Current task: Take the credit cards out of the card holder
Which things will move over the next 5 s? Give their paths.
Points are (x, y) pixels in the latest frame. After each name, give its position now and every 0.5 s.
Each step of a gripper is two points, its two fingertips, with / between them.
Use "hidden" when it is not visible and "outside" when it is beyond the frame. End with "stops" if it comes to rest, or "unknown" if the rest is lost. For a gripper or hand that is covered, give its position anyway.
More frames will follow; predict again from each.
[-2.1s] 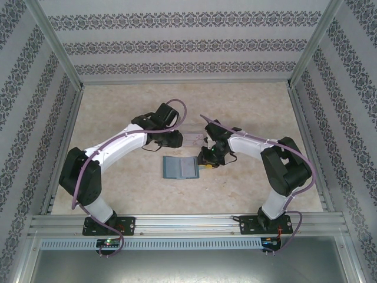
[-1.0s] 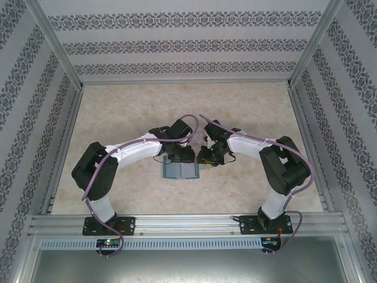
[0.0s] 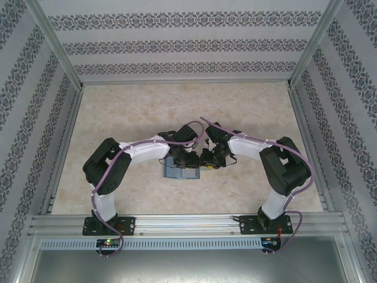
robot's left gripper: (193, 167)/(197, 167) (189, 168)/(194, 168) (179, 166)/(186, 167) (172, 165)/(181, 166) (177, 163)/(178, 163) (174, 162)/(175, 163) (169, 168)/(172, 168) (164, 170)/(168, 171) (169, 162)/(173, 163) (184, 163)/(187, 162) (185, 165)/(187, 164)

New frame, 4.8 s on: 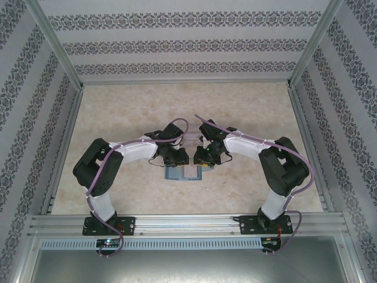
pink credit card: (191, 169) (191, 169) (191, 168) (189, 168) (187, 167) (187, 167) (187, 167) (186, 167) (186, 167) (181, 167) (177, 167)
robot's left gripper: (184, 164)/(187, 164) (185, 165)/(188, 165) (185, 165)/(188, 165) (184, 165)/(186, 164) (181, 164)/(184, 164) (178, 163)/(183, 162) (179, 165)/(184, 164) (182, 164)/(184, 164) (180, 163)/(182, 163) (175, 164)/(177, 164) (170, 163)/(172, 163)

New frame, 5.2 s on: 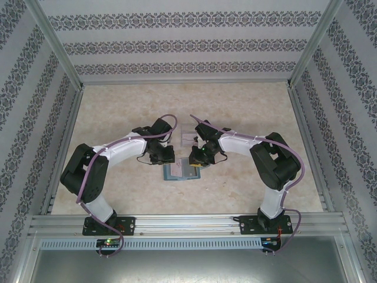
pink credit card: (176, 167) (178, 167) (177, 166) (180, 159) (184, 149) (189, 137) stops
robot's left gripper: (170, 162)/(172, 162) (175, 164)/(178, 164) (177, 164)/(177, 164) (179, 156)/(179, 156) (185, 149)/(185, 149) (189, 137)/(189, 137) (189, 131)/(189, 131) (192, 131)/(192, 131) (190, 136)/(190, 136) (191, 132)/(191, 135) (190, 128)/(191, 131)
robot's right gripper: (191, 164)/(194, 165) (192, 164)/(195, 165) (193, 164)/(197, 165) (200, 157)/(204, 158) (211, 151)/(215, 153) (221, 151)/(225, 153) (226, 152)/(230, 154) (229, 155)/(233, 157) (230, 155)/(234, 157) (230, 155)/(234, 157) (225, 156)/(229, 158)

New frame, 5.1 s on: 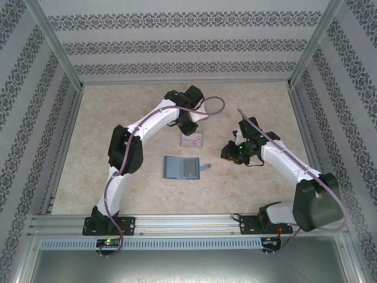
robot's left gripper: (188, 130)/(189, 132) (178, 138)/(182, 140) (182, 149)/(187, 149) (190, 156)/(194, 155) (194, 165)/(197, 165) (193, 169)/(197, 169) (186, 169)/(192, 170) (175, 167)/(183, 168) (175, 167)/(178, 168) (186, 168)/(186, 168) (182, 168)/(184, 168)
robot's right gripper: (222, 157)/(226, 159) (207, 159)/(211, 161) (202, 163)/(206, 164) (202, 165)/(206, 166) (202, 165)/(206, 166) (202, 165)/(206, 166) (202, 165)/(206, 166) (202, 166)/(206, 167) (202, 166)/(206, 167) (202, 165)/(205, 165) (199, 166)/(203, 167)

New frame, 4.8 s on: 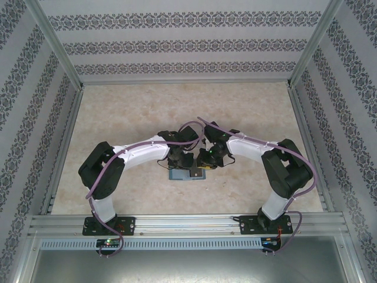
robot's left gripper: (185, 168)/(187, 168) (177, 170)/(179, 170) (174, 173)/(176, 174) (167, 173)/(171, 174) (168, 163)/(173, 165) (184, 163)/(188, 163) (182, 169)/(184, 170) (179, 170)/(182, 170) (179, 169)/(182, 168) (182, 168)/(184, 167) (183, 167)/(185, 166)

